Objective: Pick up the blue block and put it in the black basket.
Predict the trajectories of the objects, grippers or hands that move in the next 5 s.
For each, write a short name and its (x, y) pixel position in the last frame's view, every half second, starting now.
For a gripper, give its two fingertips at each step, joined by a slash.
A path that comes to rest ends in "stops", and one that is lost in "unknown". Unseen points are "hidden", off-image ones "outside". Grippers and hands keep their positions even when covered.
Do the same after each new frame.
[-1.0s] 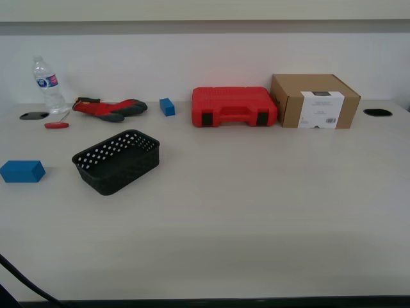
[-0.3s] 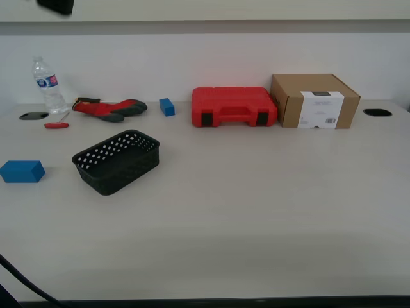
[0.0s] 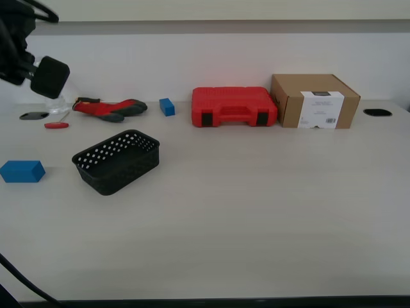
large blue block: (22, 171) (22, 171) (22, 171) (22, 171) (26, 168) (32, 145) (32, 100) (81, 107) (133, 116) (129, 118) (126, 99)
robot's left gripper: (24, 86)/(24, 86) (12, 154)/(12, 154) outside (18, 163)/(18, 163) (12, 168)/(27, 141) (36, 166)/(44, 155) (30, 108)/(42, 99) (84, 112)/(94, 104) (100, 112)/(121, 100) (133, 113)/(141, 107) (133, 118)/(141, 111)

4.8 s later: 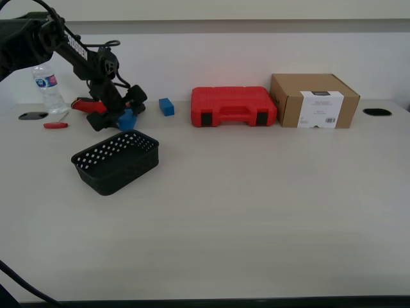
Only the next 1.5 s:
large blue block: (127, 120) (124, 67) (119, 116) (115, 166)
robot's left gripper: (123, 130)/(138, 119) (123, 72)/(135, 73) (106, 137)/(120, 139) (96, 137)/(127, 143)

